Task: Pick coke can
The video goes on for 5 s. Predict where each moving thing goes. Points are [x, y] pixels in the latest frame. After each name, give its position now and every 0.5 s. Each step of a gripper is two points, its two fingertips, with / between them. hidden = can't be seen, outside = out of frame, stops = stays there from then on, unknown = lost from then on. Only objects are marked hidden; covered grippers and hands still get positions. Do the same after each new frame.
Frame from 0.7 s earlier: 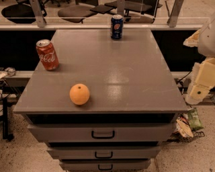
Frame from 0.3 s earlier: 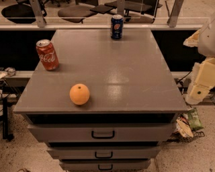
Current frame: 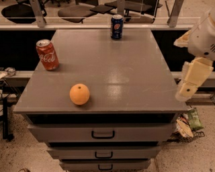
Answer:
red coke can: [48, 55] [48, 55] [48, 55] [48, 55] [48, 55] [48, 55] [48, 55] [48, 55] [48, 55] [48, 54] [50, 51]
robot gripper: [179, 99]/[174, 44] [145, 92]/[142, 46] [123, 89]/[122, 47] [110, 87]/[110, 46] [97, 82]/[99, 43] [82, 76]/[87, 40] [67, 73]/[75, 39] [54, 72]/[66, 40] [45, 67]/[57, 44] [40, 62]/[51, 46] [43, 57]/[52, 44]

